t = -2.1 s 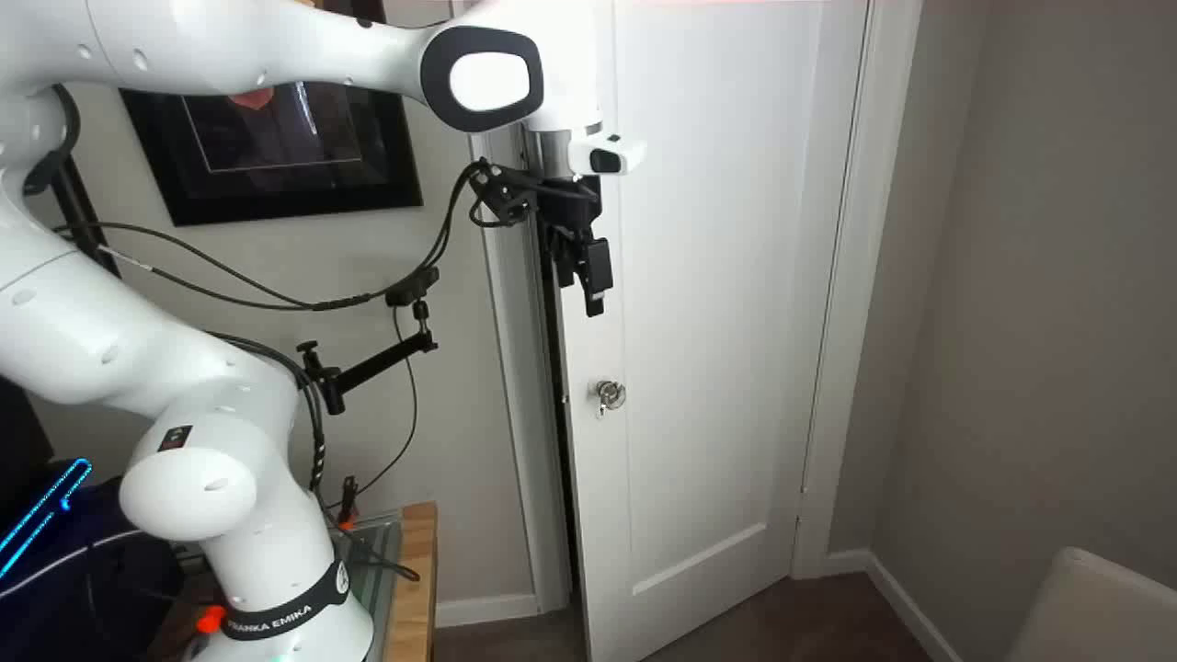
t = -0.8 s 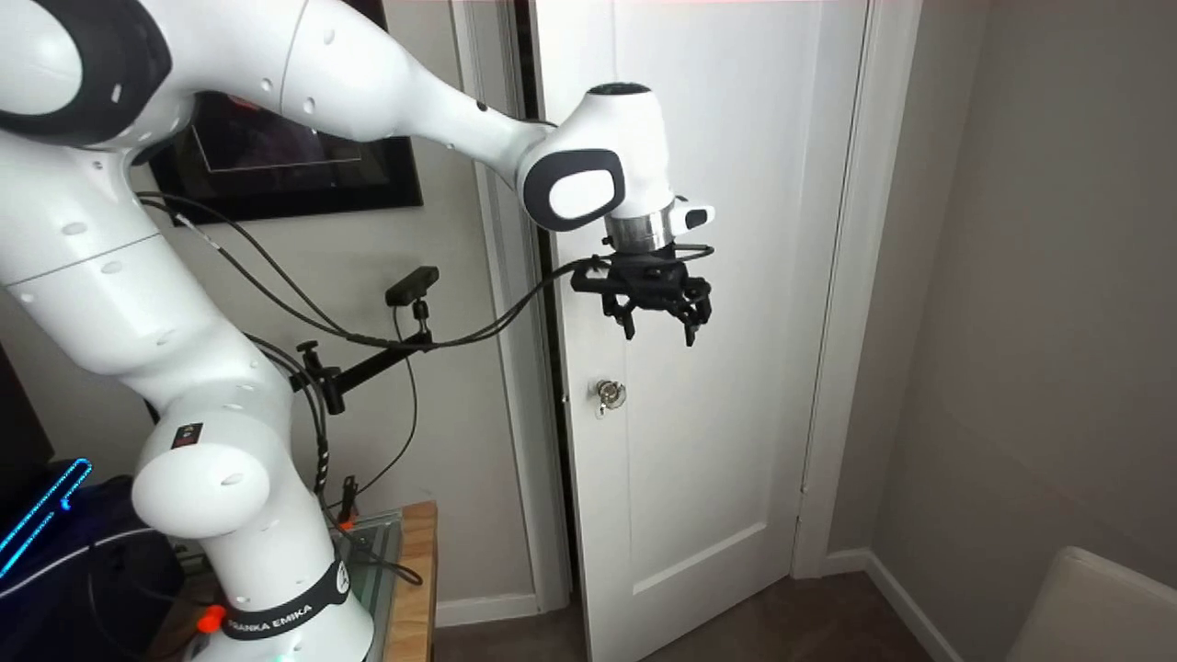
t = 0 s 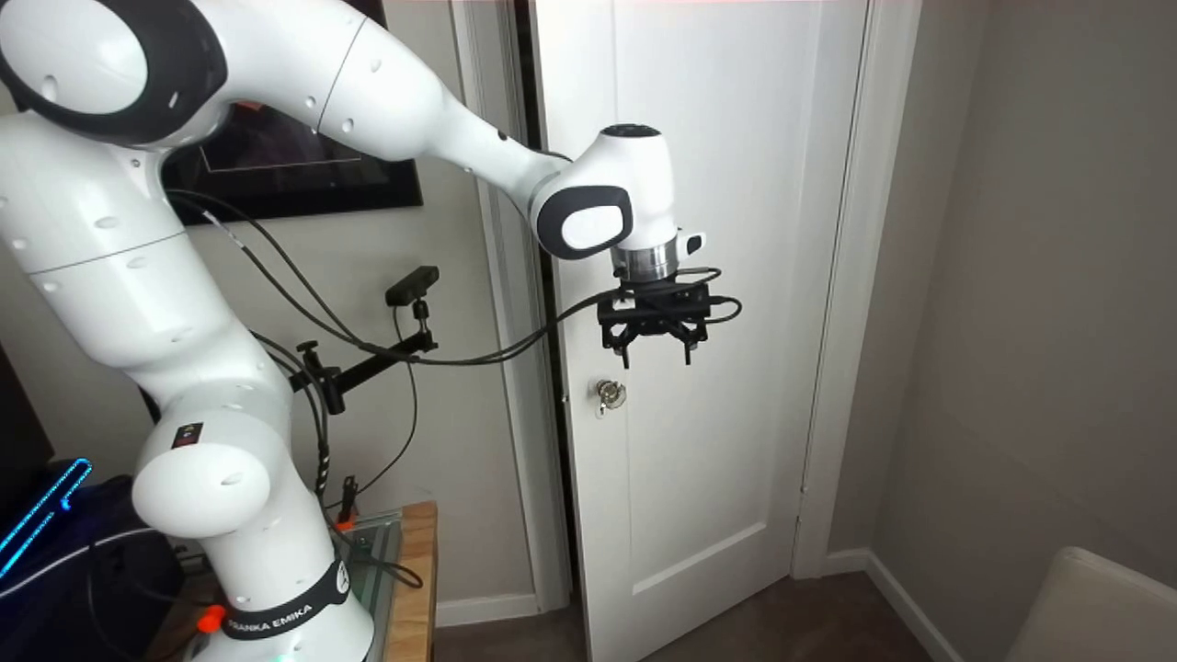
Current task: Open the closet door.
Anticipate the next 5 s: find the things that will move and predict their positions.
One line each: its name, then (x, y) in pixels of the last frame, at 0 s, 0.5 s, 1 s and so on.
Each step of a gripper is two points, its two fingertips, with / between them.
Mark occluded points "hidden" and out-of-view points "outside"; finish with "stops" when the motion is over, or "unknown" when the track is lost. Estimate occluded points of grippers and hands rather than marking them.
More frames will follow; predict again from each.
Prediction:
gripper: (687, 362)/(631, 366) (667, 382)/(616, 393) (659, 375)/(615, 390) (648, 381)/(606, 397) (640, 388)/(599, 403) (639, 389)/(599, 404) (631, 390)/(599, 402) (625, 393)/(600, 403) (639, 401)/(616, 414) (664, 414)/(641, 430) (670, 417)/(648, 433)

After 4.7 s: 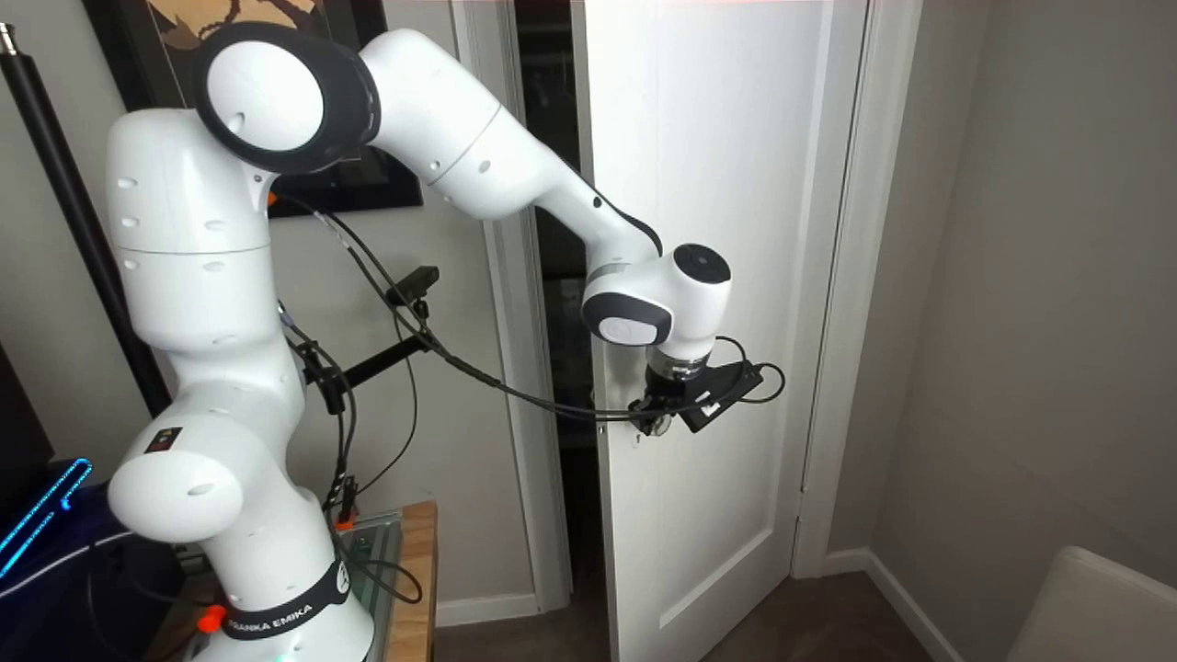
gripper: (668, 416)/(645, 432) (676, 413)/(650, 433) (710, 387)/(669, 416) (674, 362)/(615, 373) (606, 301)/(540, 306) (551, 228)/(491, 249) (522, 165)/(471, 205) (528, 173)/(483, 213) (550, 162)/(513, 206) (587, 147)/(557, 194) (606, 157)/(579, 208)

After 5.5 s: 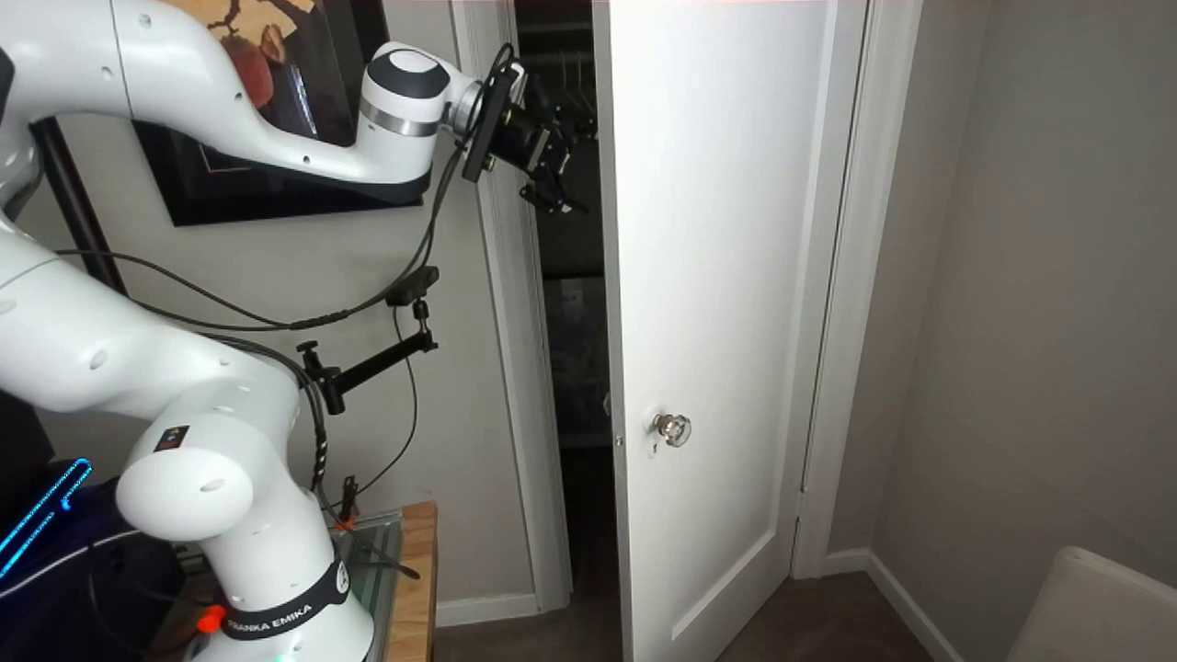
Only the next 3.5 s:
white closet door: (725, 305) (738, 309) (757, 311) (772, 312) (787, 313) stops
gripper: (617, 153)/(591, 208) (651, 152)/(626, 211) (690, 153)/(663, 217) (717, 157)/(688, 224) (736, 164)/(705, 234) (671, 198)/(627, 243) (587, 212)/(537, 233) (550, 231)/(501, 238)

